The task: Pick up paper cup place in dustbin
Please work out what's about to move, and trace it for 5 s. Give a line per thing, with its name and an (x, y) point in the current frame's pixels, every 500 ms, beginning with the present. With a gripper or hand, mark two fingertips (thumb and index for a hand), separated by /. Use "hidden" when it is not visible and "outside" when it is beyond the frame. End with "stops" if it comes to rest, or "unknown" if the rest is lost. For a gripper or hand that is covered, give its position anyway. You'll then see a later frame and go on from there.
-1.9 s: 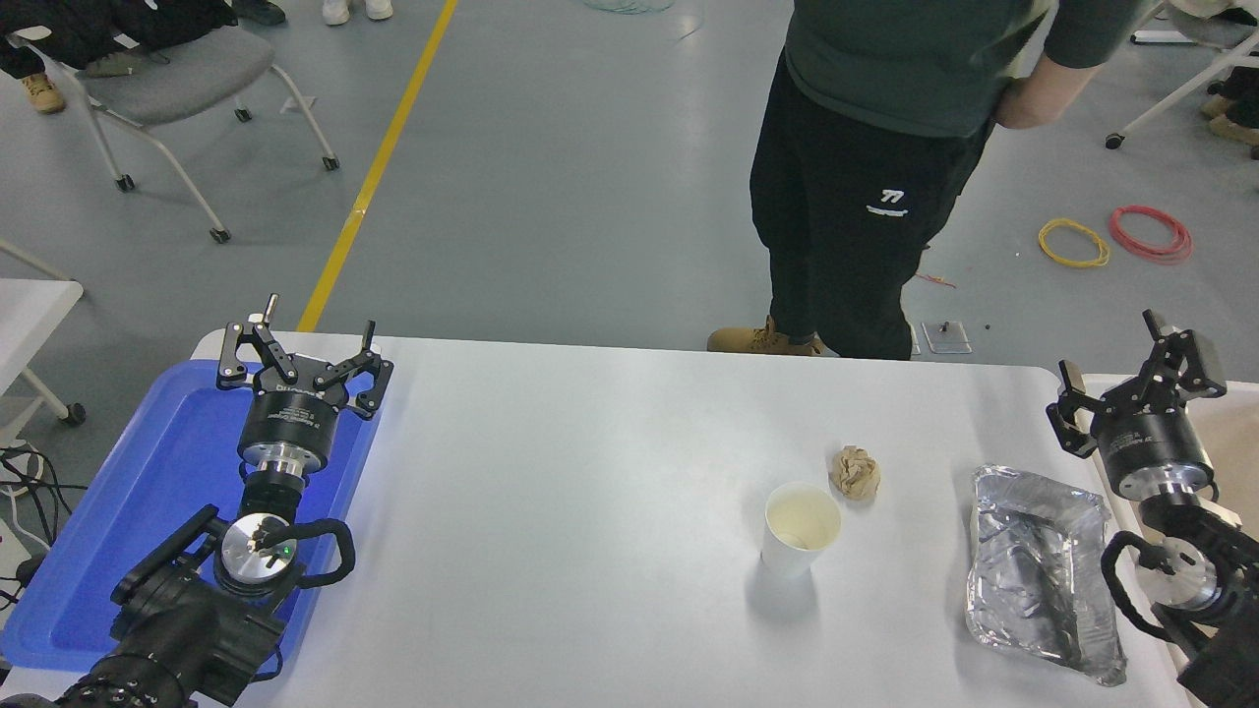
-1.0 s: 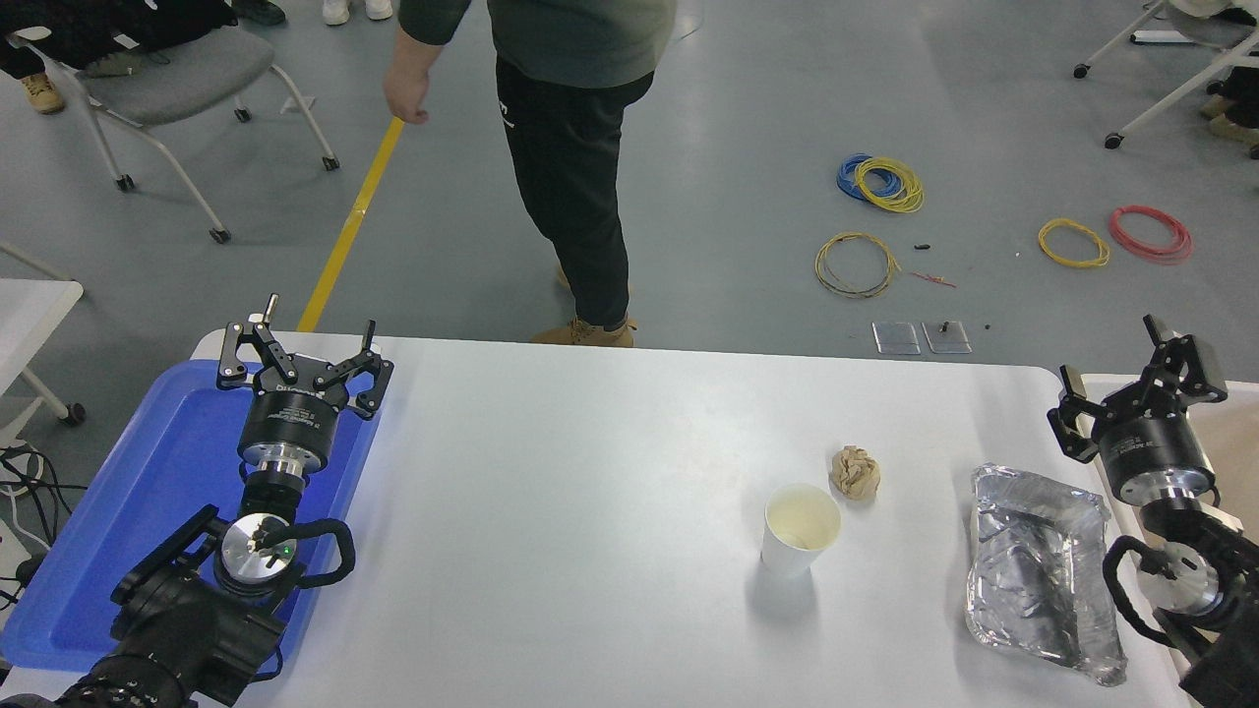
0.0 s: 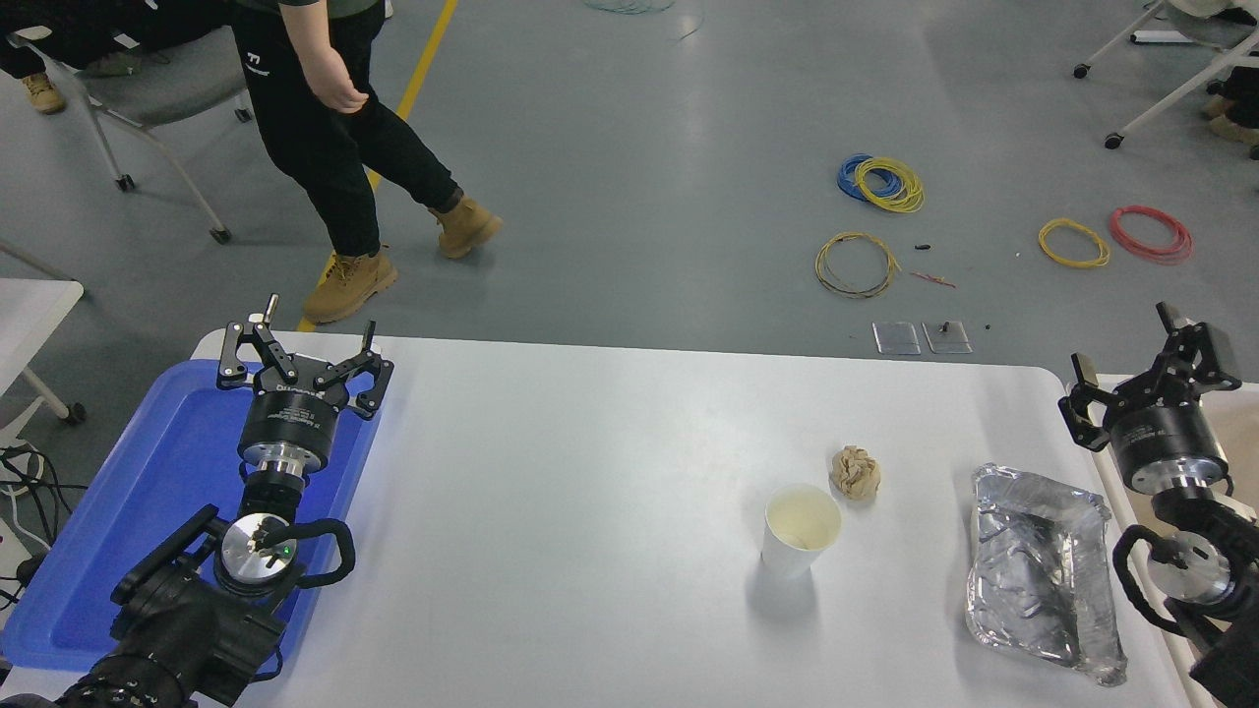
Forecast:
human hand on the left: outside outside (147, 37)/(132, 70) (185, 80)/(172, 116) (187, 97)/(180, 124) (195, 87)/(190, 105) (224, 93)/(223, 107) (270, 136)/(271, 150) (290, 163)/(290, 179) stops
human hand on the right: (366, 96)/(350, 112) (316, 37)/(318, 46) (248, 19)/(262, 35) (216, 93)/(225, 108) (213, 121)/(222, 133) (224, 89)/(234, 106) (238, 83)/(249, 102) (260, 128)/(274, 146) (282, 155)/(297, 175) stops
robot's right gripper: (1156, 307)/(1078, 354) (1151, 245)/(1098, 310) (1093, 248)/(1123, 311) (1086, 253)/(1158, 296) (1040, 255)/(1129, 281) (943, 324)/(1034, 338) (863, 376)/(952, 378) (849, 398)/(937, 396) (847, 425)/(932, 422) (832, 476)/(910, 473) (813, 505)/(888, 501)

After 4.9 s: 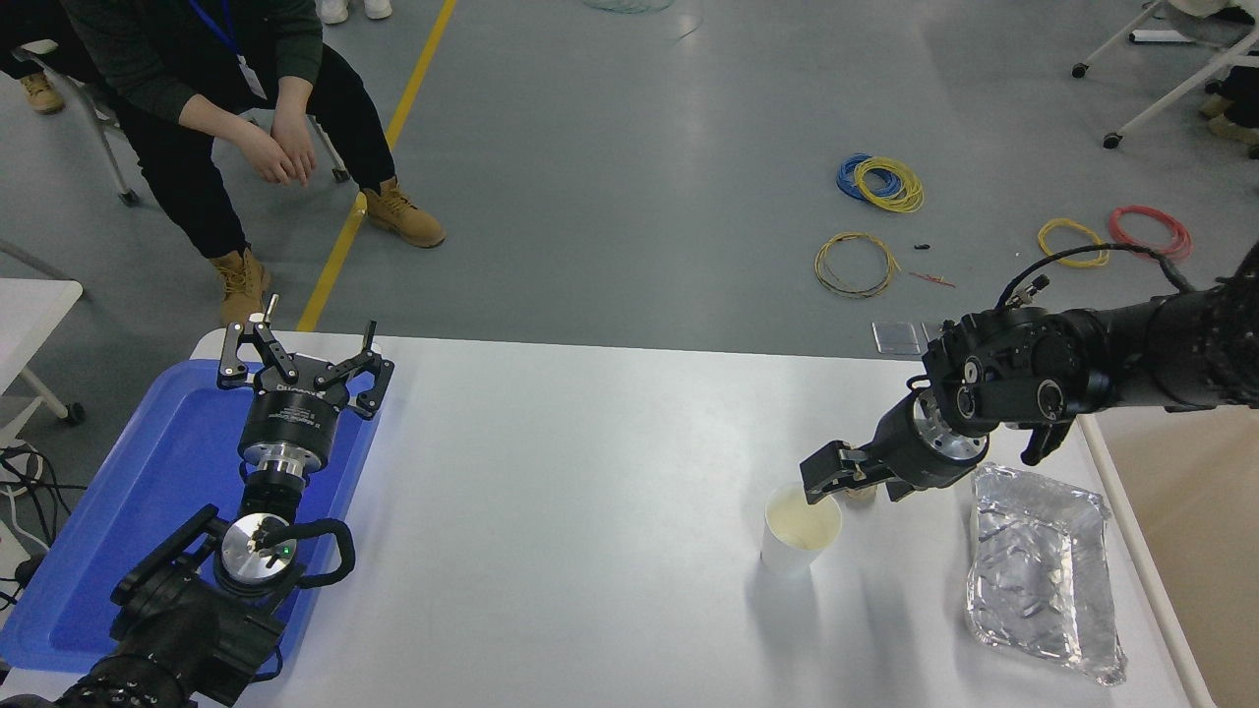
white paper cup: (799, 533) (799, 531) (799, 529) (799, 529) (800, 509) (818, 449) (864, 347) (902, 290) (913, 284) (961, 283) (1095, 278)
human hand on the left: (295, 167)/(295, 183) (295, 167)/(295, 183) (295, 167)/(295, 183) (295, 167)/(295, 183) (294, 155)/(299, 178) (280, 140)/(302, 174) (268, 123)/(304, 172) (283, 126)/(307, 177) (293, 147)/(308, 186) (296, 152)/(307, 187) (299, 155)/(309, 187)
human hand on the right: (285, 159)/(303, 179) (287, 159)/(305, 179) (289, 159)/(305, 179) (289, 159)/(305, 179) (292, 148)/(306, 179) (297, 138)/(308, 177) (294, 125)/(309, 173) (285, 124)/(310, 177) (289, 142)/(312, 186) stops
robot's right gripper: (815, 499)/(891, 495) (814, 514)/(886, 511) (814, 523)/(861, 521) (824, 523)/(828, 523) (823, 516)/(823, 516) (840, 449)/(840, 449) (900, 327)/(900, 327) (939, 280)/(939, 280) (946, 278)/(946, 278) (987, 283)/(987, 283) (1133, 273)/(1133, 273)

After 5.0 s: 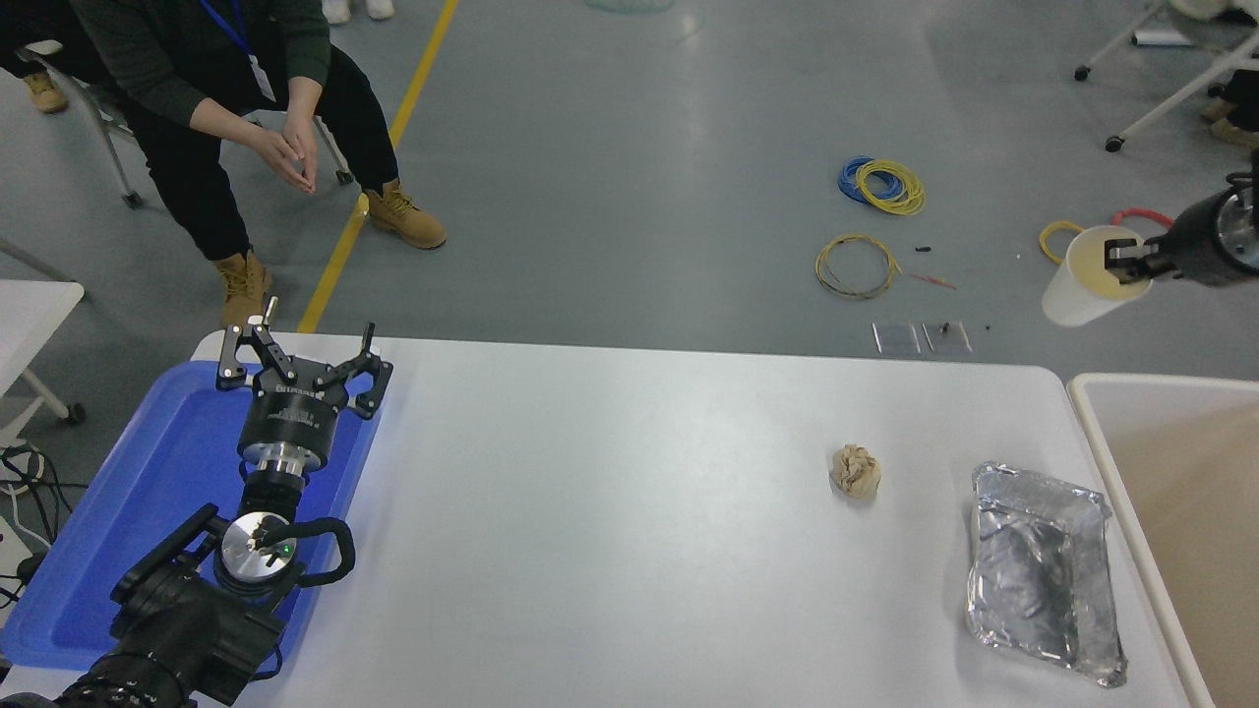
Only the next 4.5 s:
white paper cup: (1094, 277) (1166, 320) (1221, 381) (1245, 455) (1250, 500) (1245, 525) hidden hidden hidden hidden
robot's right gripper: (1130, 273)/(1130, 273) (1208, 312)/(1208, 312) outside outside outside outside outside (1196, 337)/outside (1085, 257)/(1176, 271) (990, 276)/(1081, 281)

